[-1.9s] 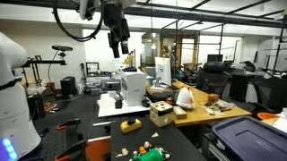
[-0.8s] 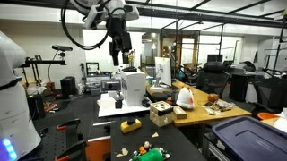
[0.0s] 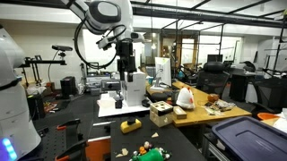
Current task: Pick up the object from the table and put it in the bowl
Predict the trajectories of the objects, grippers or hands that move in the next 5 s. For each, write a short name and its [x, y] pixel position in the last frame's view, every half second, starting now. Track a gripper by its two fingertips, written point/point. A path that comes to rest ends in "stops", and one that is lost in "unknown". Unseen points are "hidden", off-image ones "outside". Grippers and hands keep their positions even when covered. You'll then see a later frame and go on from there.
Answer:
gripper: [131, 81]/[123, 80] [131, 97]/[127, 94] [126, 112]/[125, 107] [123, 121]/[124, 115] [129, 127]/[130, 121] [134, 133]/[137, 127] [138, 137]/[143, 131] [140, 142]/[147, 136] [141, 142]/[148, 136] [141, 142]/[148, 137] [143, 144]/[147, 137]

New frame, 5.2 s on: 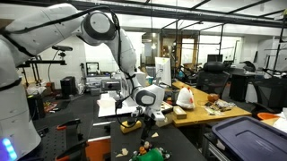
small purple and cream toy figure: [148, 146] [148, 146] [148, 146] [148, 146] [148, 146] [148, 146] [149, 146] [149, 146] [150, 146] [155, 142] [165, 145]
gripper: [143, 144]/[147, 137] [141, 144]/[144, 137] [141, 145]/[144, 138] [141, 146]/[145, 138] [145, 150]/[150, 142] [147, 150]/[151, 142] [144, 149]/[148, 142] [144, 147]/[146, 144] [145, 146]/[148, 143] [149, 142]/[152, 138] [158, 140]/[162, 136]

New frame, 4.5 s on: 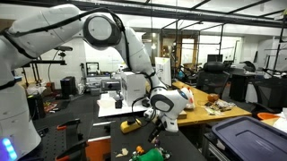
small purple and cream toy figure: [156, 141] [166, 146] [175, 150] [185, 154] [189, 159] hidden hidden hidden hidden hidden hidden
gripper: [150, 142]/[153, 138] [158, 140]/[163, 136] [170, 142]/[175, 138] [177, 153]/[184, 149] outside outside outside outside outside [167, 158]/[181, 151] [163, 151]/[170, 142]

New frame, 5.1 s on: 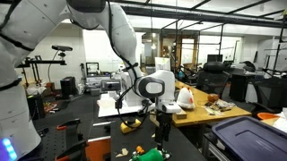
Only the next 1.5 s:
gripper: [161, 150]/[166, 141] [156, 140]/[155, 133] [150, 120]/[147, 115] [140, 104]/[137, 97]

